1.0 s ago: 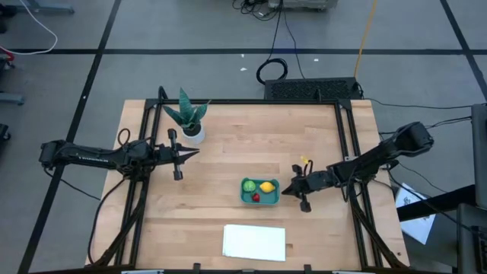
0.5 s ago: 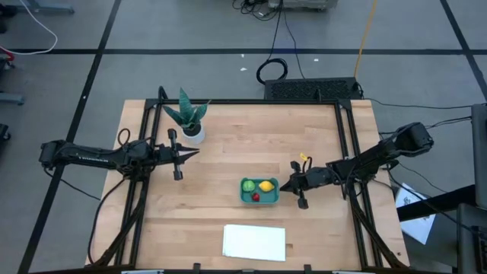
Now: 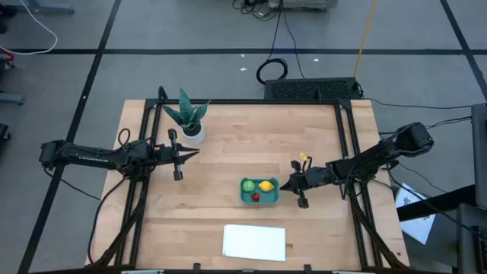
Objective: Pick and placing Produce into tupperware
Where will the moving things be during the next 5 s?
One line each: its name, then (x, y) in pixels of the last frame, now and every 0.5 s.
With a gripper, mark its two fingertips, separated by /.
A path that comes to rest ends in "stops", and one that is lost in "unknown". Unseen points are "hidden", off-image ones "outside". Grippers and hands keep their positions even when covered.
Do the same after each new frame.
robot's left gripper: (200, 150)/(200, 152) (200, 150)/(200, 152) (200, 150)/(200, 152) (200, 150)/(200, 152) (200, 150)/(200, 152) (200, 151)/(200, 152) (199, 155)/(199, 155) (197, 150)/(197, 150) (190, 149)/(190, 149) (190, 155)/(190, 155) (191, 159)/(191, 159)
robot's right gripper: (279, 188)/(279, 188) (277, 175)/(277, 175) (275, 177)/(275, 177) (276, 178)/(276, 178) (276, 179)/(276, 179) (276, 175)/(276, 175) (285, 168)/(285, 168) (291, 166)/(291, 166) (298, 165)/(298, 165) (304, 163)/(304, 163) (307, 162)/(307, 162)

